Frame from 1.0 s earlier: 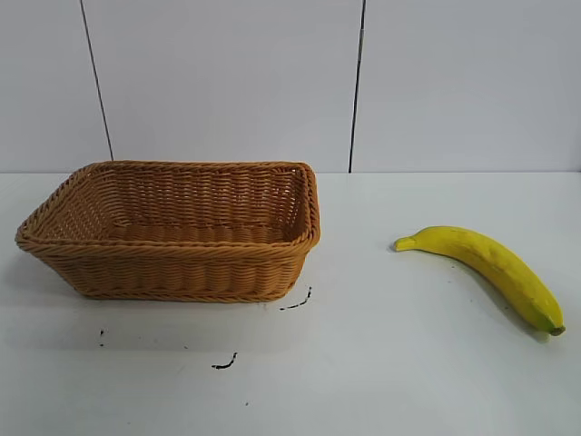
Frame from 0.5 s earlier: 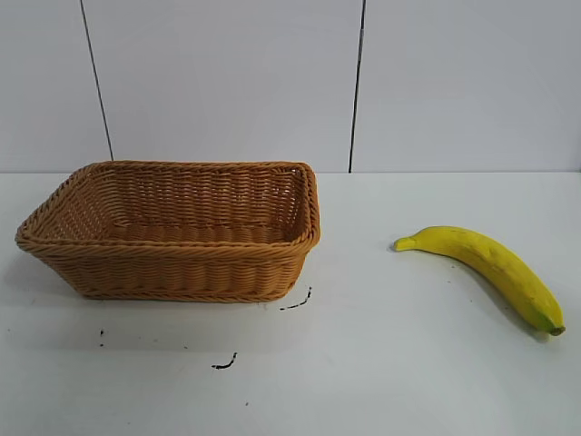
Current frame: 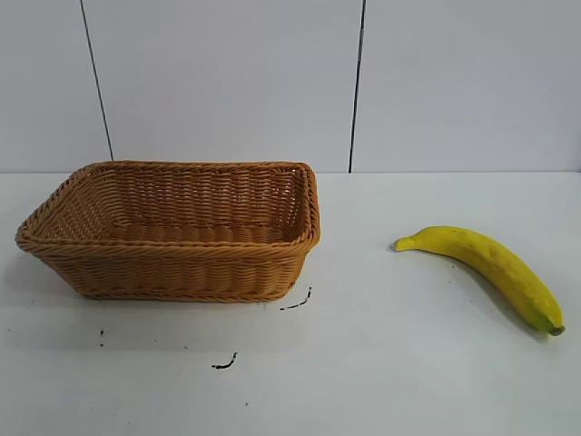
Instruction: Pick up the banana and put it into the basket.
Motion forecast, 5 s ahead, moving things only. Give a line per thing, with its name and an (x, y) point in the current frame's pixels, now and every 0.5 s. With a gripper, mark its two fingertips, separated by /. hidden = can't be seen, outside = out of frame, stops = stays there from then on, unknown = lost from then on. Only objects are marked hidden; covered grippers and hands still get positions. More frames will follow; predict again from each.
yellow banana: (490, 265) (490, 265) (490, 265) (490, 265) (490, 265) (490, 266) (495, 223) (475, 100) (378, 80) (236, 127) (168, 189)
black robot gripper: outside outside (559, 113)/(578, 100) (496, 201)/(561, 185) (474, 247)/(528, 228) (478, 275)/(516, 254) (484, 237)/(520, 216) (464, 115)/(503, 94) (368, 98)/(402, 75) (229, 145)/(259, 125) (162, 207)/(188, 185)

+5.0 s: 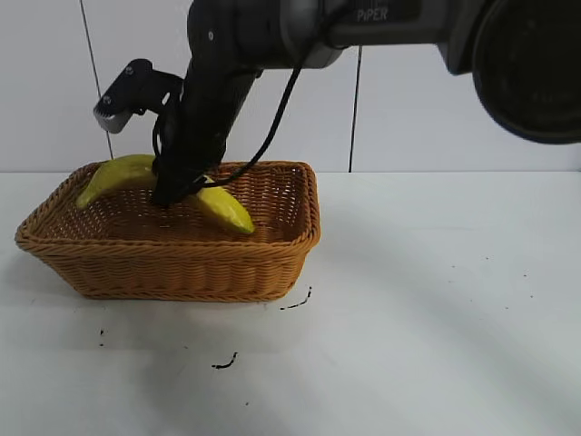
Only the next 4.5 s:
yellow banana: (167, 186) (184, 221) (192, 225) stops
black robot gripper: (162, 206)/(188, 184) (167, 220)/(189, 196) (154, 104)/(221, 77) (269, 92)/(333, 78) (379, 85)/(445, 78) (460, 76)/(532, 74) (517, 64)/(579, 64) outside outside outside

